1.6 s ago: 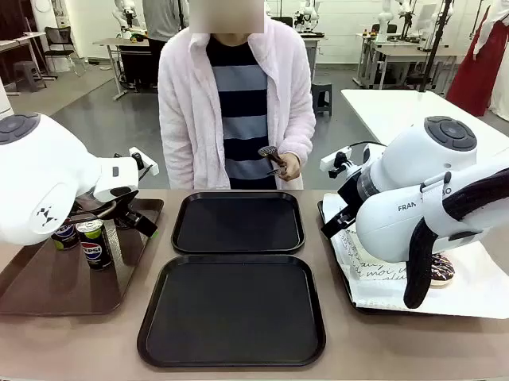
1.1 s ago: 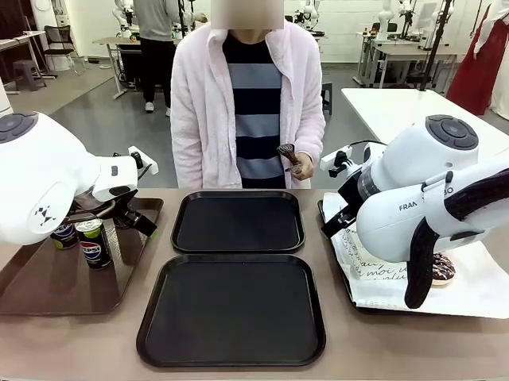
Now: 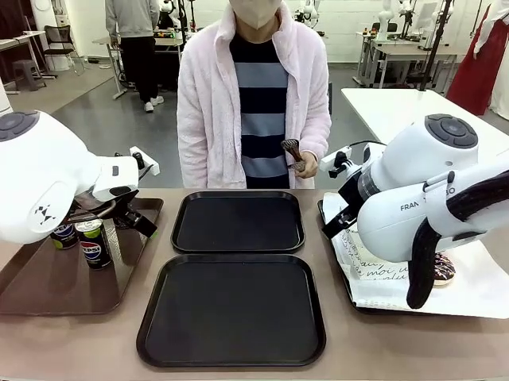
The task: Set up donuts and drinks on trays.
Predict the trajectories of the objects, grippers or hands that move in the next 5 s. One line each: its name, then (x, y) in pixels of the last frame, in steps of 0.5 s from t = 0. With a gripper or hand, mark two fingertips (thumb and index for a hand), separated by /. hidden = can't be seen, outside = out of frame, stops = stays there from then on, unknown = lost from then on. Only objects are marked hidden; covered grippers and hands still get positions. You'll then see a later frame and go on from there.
red glazed donut: hidden hidden (402, 213) (402, 213) (402, 213) (402, 213) (402, 213) (402, 213) (401, 209) (398, 190) (391, 162)
metal tongs: (293, 154) (293, 154) (292, 153) (293, 155) (293, 155) (317, 155) (380, 164) (433, 178) (438, 176) (415, 171) (378, 170)
hand on the left: outside outside outside outside outside outside outside outside (207, 185)/(200, 188) (254, 193)/(254, 195) (332, 206)/(344, 206)
hand on the right: (299, 158)/(297, 172) (298, 158)/(296, 172) (297, 157)/(295, 172) (297, 158)/(295, 172) (298, 159)/(295, 173) (322, 155)/(322, 171) (382, 159)/(392, 172) (431, 170)/(448, 182) (436, 170)/(448, 180) (410, 167)/(419, 177) (367, 167)/(374, 180)
robot's left gripper: (153, 235)/(127, 217) (128, 239)/(105, 215) (113, 246)/(90, 222) (89, 195)/(67, 206) (2, 146)/(2, 189) outside outside outside outside (33, 156)/outside (71, 202)/(21, 207)
robot's right gripper: (353, 217)/(326, 234) (391, 220)/(363, 243) (404, 226)/(376, 251) (436, 222)/(418, 217) outside outside stops

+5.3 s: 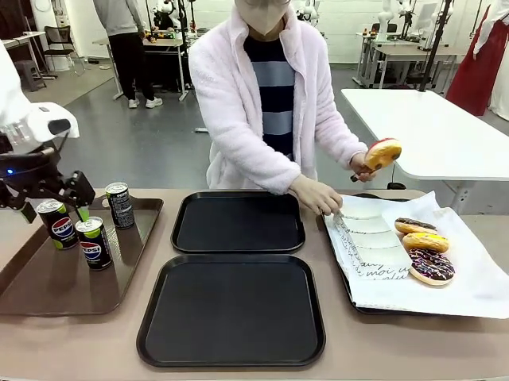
black Pepsi can: (94, 243) (94, 243) (94, 243) (94, 243) (93, 243) (92, 243) (89, 237) (59, 212) (64, 221) (100, 228) (138, 235)
red glazed donut: (383, 154) (329, 148) (247, 160) (237, 171) (245, 189) (257, 208) (267, 223) stops
white paper box with script: (360, 218) (256, 189) (235, 189) (234, 186) (245, 199) (258, 217) (269, 231) stops
metal tongs: (368, 167) (340, 156) (288, 156) (280, 156) (288, 153) (300, 150) (306, 149) (289, 149) (286, 152) (310, 156) (331, 158)
hand on the left: (335, 209)/(341, 208) (239, 177)/(238, 193) (219, 172)/(219, 184) (217, 169)/(217, 183) (220, 173)/(221, 186) (225, 180)/(226, 190) (215, 169)/(212, 175) outside outside outside (256, 158)/(263, 170)
hand on the right: (356, 167)/(364, 179) (340, 159)/(342, 172) (297, 154)/(295, 163) (291, 154)/(286, 164) (293, 152)/(289, 164) (297, 150)/(295, 164) (297, 149)/(293, 166) (282, 151)/(277, 167) (279, 154)/(275, 171) (300, 157)/(301, 172) (317, 159)/(323, 172)
robot's left gripper: (83, 217)/(35, 218) (86, 221)/(39, 222) (94, 218)/(49, 218) (107, 223)/(64, 222) (108, 238)/(68, 237) (97, 238)/(88, 238) (104, 232)/(78, 233) (77, 203)/(46, 203) (82, 212)/(51, 212) (99, 212)/(70, 211) (156, 235)/(130, 229)

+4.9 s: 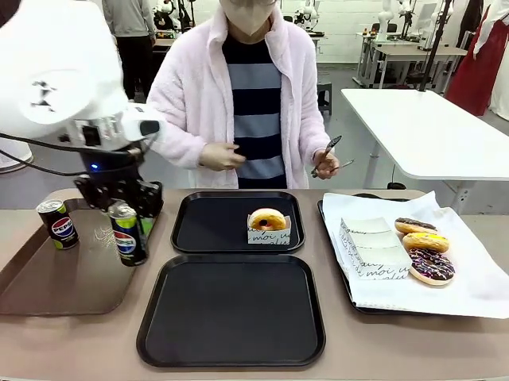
black Pepsi can: (129, 234) (177, 237) (155, 239) (115, 242) (103, 244) (146, 230) (197, 211) (207, 208) (198, 214) (195, 217) (195, 217)
chocolate glazed donut: (416, 228) (416, 228) (416, 228) (416, 228) (416, 228) (416, 228) (415, 227) (373, 192) (306, 146) (258, 145) (254, 152)
white paper box with script: (367, 233) (367, 233) (319, 210) (259, 183) (236, 170) (238, 169) (240, 169) (243, 170) (248, 171) (256, 167) (255, 163)
metal tongs: (329, 159) (339, 156) (355, 160) (374, 165) (417, 176) (445, 186) (447, 186) (400, 165) (330, 138) (290, 137) (292, 141)
hand on the left: (239, 147)/(245, 160) (327, 204)/(336, 209) (300, 195)/(308, 203) (244, 170)/(249, 183) (221, 158)/(226, 174) (223, 155)/(229, 171) (225, 155)/(231, 170) (228, 157)/(233, 171) (233, 157)/(238, 171) (241, 152)/(244, 165) (238, 150)/(242, 163)
hand on the right: (317, 160)/(322, 172) (321, 157)/(328, 169) (341, 156)/(352, 166) (365, 154)/(381, 163) (413, 165)/(431, 175) (444, 177)/(459, 192) (445, 177)/(457, 193) (402, 158)/(411, 170) (336, 133)/(342, 143) (295, 131)/(298, 144) (294, 136)/(297, 149)
robot's left gripper: (145, 229)/(119, 224) (194, 239)/(170, 233) (224, 210)/(203, 204) (170, 224)/(148, 214) (114, 246)/(92, 233) (142, 239)/(120, 228) (218, 204)/(198, 200) (218, 207)/(199, 203) (212, 213)/(191, 208) (213, 212)/(183, 205) (206, 202)/(171, 195)

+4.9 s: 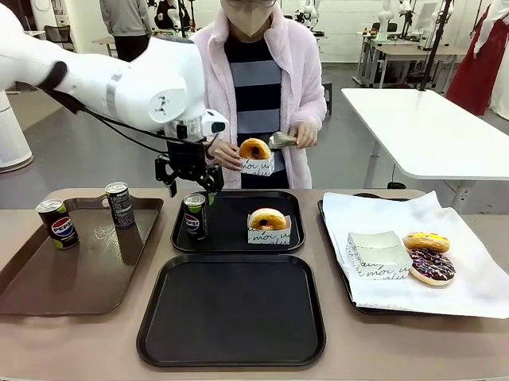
chocolate glazed donut: (255, 152) (248, 148) (254, 201) (264, 268) (271, 321) stops
yellow glazed donut: (425, 243) (425, 243) (425, 243) (425, 243) (425, 243) (425, 243) (425, 243) (425, 243) (425, 243) (424, 240) (417, 216)
white paper box with script: (255, 164) (252, 160) (258, 212) (266, 277) (273, 329) stops
metal tongs: (289, 140) (305, 144) (311, 148) (315, 151) (316, 155) (302, 161) (339, 167) (388, 173) (441, 182) (462, 205) (436, 194)
hand on the left: (239, 149)/(243, 163) (235, 153)/(238, 162) (242, 187)/(240, 202) (251, 230)/(243, 253) (252, 248)/(240, 275) (214, 170)/(209, 179) (210, 155)/(206, 160) (214, 156)/(211, 161) (219, 156)/(215, 161) (221, 152)/(218, 158) (246, 153)/(249, 156)
hand on the right: (293, 133)/(297, 147) (301, 145)/(299, 160) (304, 149)/(302, 164) (305, 151)/(306, 165) (303, 153)/(305, 167) (290, 156)/(290, 171) (329, 159)/(335, 172) (382, 162)/(395, 174) (440, 168)/(457, 180) (461, 193)/(474, 210) (438, 184)/(452, 196)
robot's left gripper: (210, 204)/(176, 197) (160, 214)/(123, 206) (102, 231)/(64, 223) (105, 228)/(68, 219) (79, 173)/(40, 173) (59, 170)/(20, 172) (60, 172)/(21, 173) (58, 179)/(21, 179) (63, 204)/(27, 204) (73, 210)/(38, 209) (73, 218)/(44, 217)

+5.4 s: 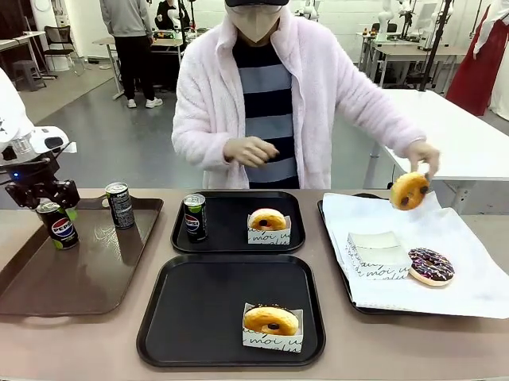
black Pepsi can: (58, 225) (56, 223) (10, 208) (6, 211) (24, 221) (89, 260) (145, 283) (137, 285) (99, 280) (62, 275) (143, 288)
yellow glazed donut: (410, 191) (381, 170) (370, 159) (305, 137) (252, 147) (245, 161) (254, 186) (263, 225) (264, 249) (265, 274) (266, 279)
white paper box with script: (375, 247) (375, 247) (347, 202) (240, 174) (240, 176) (245, 171) (256, 202) (265, 242) (265, 263) (266, 284) (266, 288)
metal tongs: (409, 179) (368, 171) (360, 164) (320, 146) (286, 146) (283, 143) (309, 137) (312, 144) (299, 149) (286, 153) (282, 155)
hand on the left: (270, 155)/(278, 154) (347, 236)/(357, 242) (331, 185)/(333, 202) (225, 157)/(229, 173) (226, 158)/(229, 174) (229, 154)/(232, 170) (234, 183)/(241, 203) (234, 196)/(239, 214) (224, 176)/(225, 188) (213, 156)/(210, 162) (217, 155)/(215, 160)
hand on the right: (414, 169)/(429, 177) (359, 167)/(367, 176) (352, 162)/(358, 172) (322, 144)/(322, 159) (295, 138)/(293, 152) (297, 136)/(297, 151) (310, 138)/(312, 152) (307, 143)/(310, 156) (296, 147)/(299, 160) (285, 151)/(288, 164) (282, 152)/(284, 166)
robot's left gripper: (65, 220)/(55, 220) (67, 217)/(46, 217) (23, 197)/outside (13, 197)/outside (33, 206)/(7, 204) (100, 258)/(80, 244) (169, 284)/(151, 267) (78, 303)/(69, 281) outside (37, 280)/(30, 256) (154, 291)/(140, 270)

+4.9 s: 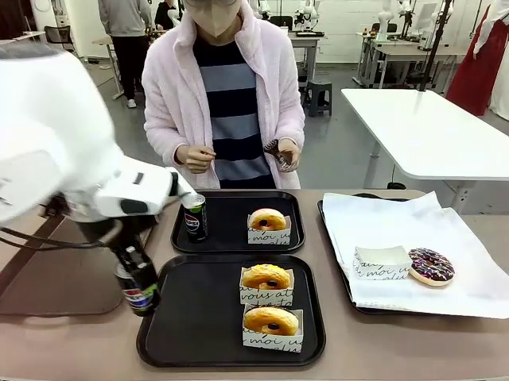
black Pepsi can: (138, 287) (165, 293) stops
dark donut with sprinkles: (431, 267) (431, 267) (431, 267) (431, 267) (431, 267) (427, 267) (422, 267) (371, 223) (269, 151) (245, 161) (257, 184)
white paper box with script: (382, 264) (382, 264) (382, 264) (382, 264) (347, 195) (305, 175) (263, 167) (239, 165) (242, 168) (246, 176) (258, 194)
metal tongs: (279, 155) (293, 158) (328, 162) (344, 160) (344, 159) (365, 181) (391, 209) (378, 201) (302, 149) (293, 145) (310, 145)
hand on the left: (215, 154)/(212, 159) (225, 160)/(224, 164) (300, 170)/(307, 171) (363, 256)/(372, 271) (328, 192)/(332, 208) (288, 170)/(291, 186) (247, 157)/(249, 173) (225, 153)/(226, 167) (226, 154)/(229, 170) (228, 162)/(232, 177) (241, 181)/(245, 196)
hand on the right: (280, 152)/(282, 166) (290, 152)/(292, 167) (312, 156)/(320, 168) (323, 154)/(332, 167) (324, 154)/(331, 165) (346, 174)/(355, 183) (372, 199)/(385, 206) (369, 191)/(382, 199) (319, 145)/(320, 158) (303, 141)/(301, 154) (306, 145)/(305, 158)
robot's left gripper: (140, 287)/(126, 266) (175, 298)/(160, 280) (182, 301)/(164, 279) (185, 302)/(162, 273) (175, 284)/(149, 256) (127, 261)/(98, 236) (133, 264)/(104, 238) (133, 248)/(101, 227) (61, 188)/(21, 183) (43, 188)/(1, 186) (37, 194)/(3, 200)

